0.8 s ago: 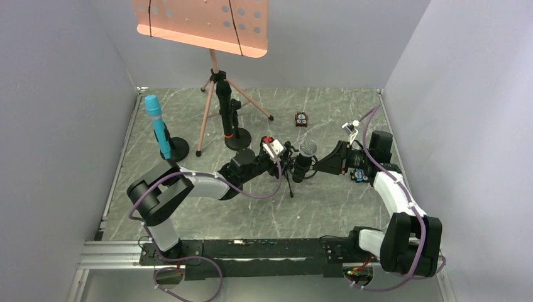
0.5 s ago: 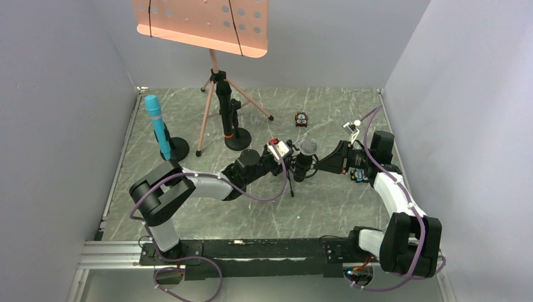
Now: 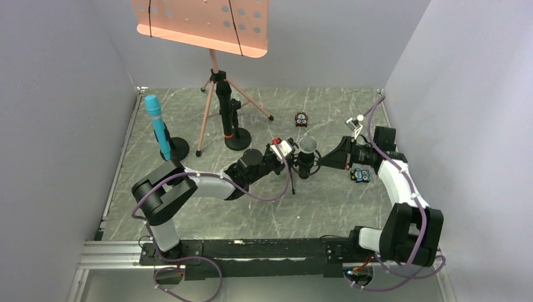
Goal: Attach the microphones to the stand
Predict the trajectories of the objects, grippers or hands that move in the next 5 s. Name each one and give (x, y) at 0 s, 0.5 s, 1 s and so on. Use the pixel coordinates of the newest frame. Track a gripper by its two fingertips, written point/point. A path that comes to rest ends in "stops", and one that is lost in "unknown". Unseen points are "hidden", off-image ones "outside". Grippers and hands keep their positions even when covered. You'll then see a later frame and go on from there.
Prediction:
black microphone on small tripod: (300, 159) (301, 158) (303, 157) (304, 156) (304, 156) (304, 156) (304, 156) (307, 154) (330, 137) (341, 124) (344, 122)
robot's left gripper: (290, 150)/(294, 154) (292, 148)/(296, 152) (294, 147)/(297, 151) (282, 145)/(295, 160) (263, 152)/(279, 168) (237, 167)/(254, 185) (227, 179)/(244, 194) (226, 182)/(243, 196) stops
robot's right gripper: (317, 161)/(317, 161) (320, 159)/(320, 159) (326, 157)/(328, 154) (330, 160)/(340, 147) (327, 167)/(335, 144) (310, 164)/(314, 141) (303, 157)/(305, 144) (307, 149)/(310, 139) (337, 123)/(344, 116) (347, 104)/(354, 99) (347, 104)/(358, 98)

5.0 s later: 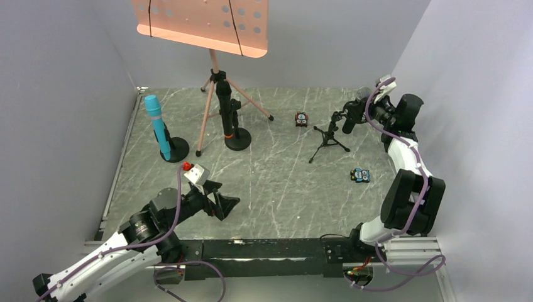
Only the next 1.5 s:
robot's left gripper: (222, 184)/(239, 198) (222, 184)/(240, 197) (204, 159)/(226, 167) (175, 145)/(201, 151)
robot's right gripper: (346, 105)/(359, 98) (356, 105)/(378, 93) (359, 123)/(382, 113) (360, 135)/(383, 138)

